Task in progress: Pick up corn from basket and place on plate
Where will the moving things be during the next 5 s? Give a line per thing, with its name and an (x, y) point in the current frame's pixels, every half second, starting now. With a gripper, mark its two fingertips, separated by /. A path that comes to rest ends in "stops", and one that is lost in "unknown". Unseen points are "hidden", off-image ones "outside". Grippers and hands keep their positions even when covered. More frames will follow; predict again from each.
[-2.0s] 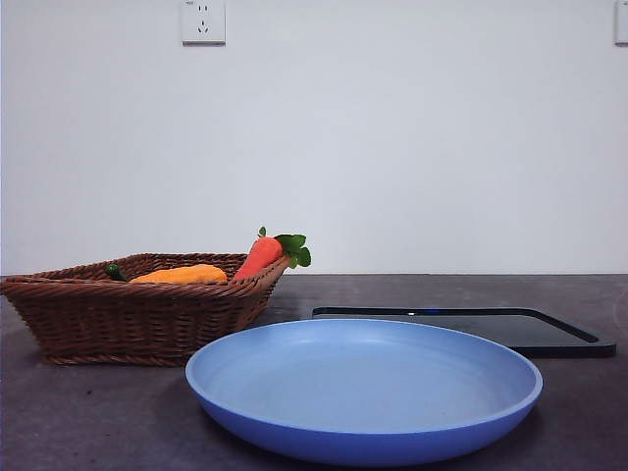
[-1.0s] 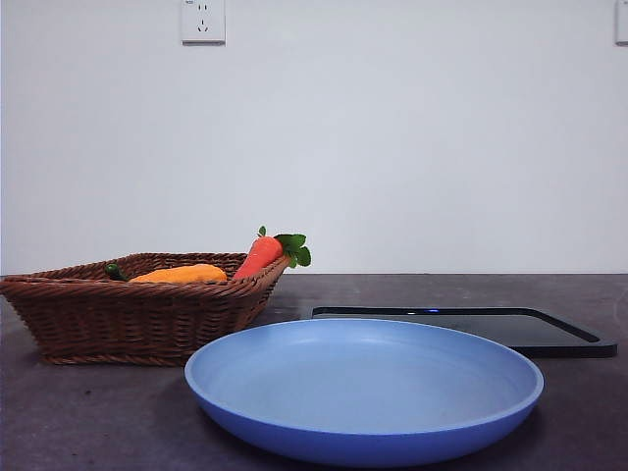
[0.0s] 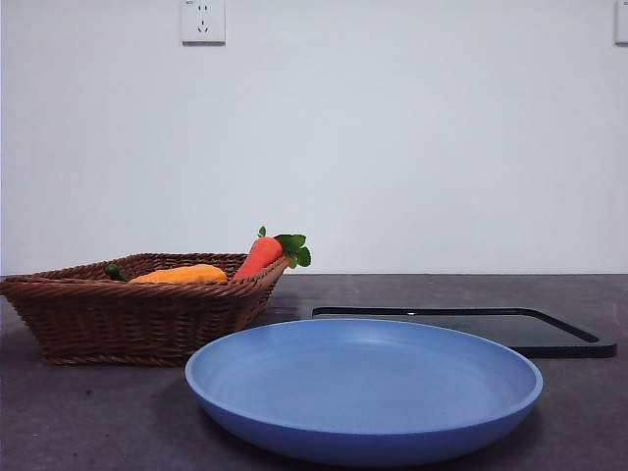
blue plate: (364, 390) (364, 390) (364, 390) (364, 390) (364, 390) (370, 393) (401, 270) (477, 120) (507, 96) (515, 98) (489, 136)
orange-yellow corn cob: (179, 282) (179, 282) (179, 282) (179, 282) (179, 282) (179, 282) (179, 282) (179, 282) (179, 282) (176, 283) (204, 184)
left gripper: outside outside outside outside outside (0, 44)/(38, 11) (71, 115)/(127, 87) (151, 216)/(213, 203) (157, 282)/(222, 284) (162, 286)/(202, 292) (180, 186)/(240, 191)
right gripper: outside outside (614, 68)/(626, 98) (511, 247)/(558, 277) (465, 343)/(516, 354) (477, 361)/(493, 368) (503, 247)/(511, 254) (571, 105)/(580, 113) (603, 80)/(613, 89) (609, 82)/(619, 91) (587, 120)/(596, 129)

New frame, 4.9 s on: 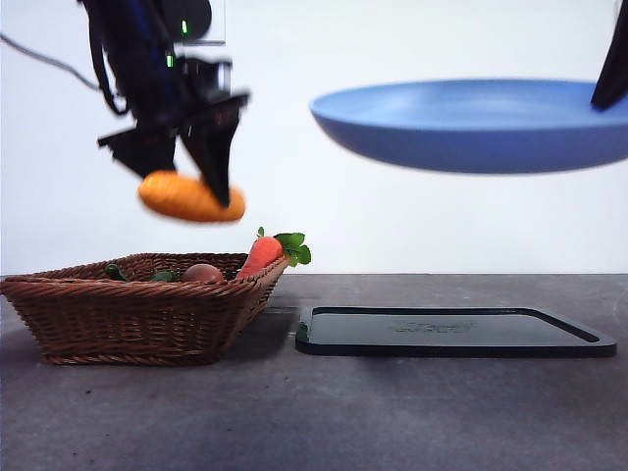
blue plate: (498, 125) (420, 219) (396, 203) (398, 211) (399, 209) (421, 231) (427, 279) (432, 310) stops
orange-yellow corn cob: (191, 197) (292, 89) (344, 163) (343, 181) (352, 181) (385, 205) (392, 260) (400, 292) stops
left gripper: (169, 199)/(227, 206) (264, 92)/(337, 84) (322, 164)/(388, 169) (319, 187)/(390, 196) (317, 155)/(382, 145) (225, 12)/(276, 9) outside outside outside outside outside
right gripper: (597, 107)/(605, 116) (518, 214)/(526, 220) (498, 200)/(505, 207) (500, 202)/(507, 208) (501, 199)/(509, 206) (517, 224)/(525, 230) (510, 274)/(517, 279) (514, 307)/(522, 312) (524, 237)/(553, 252) outside outside

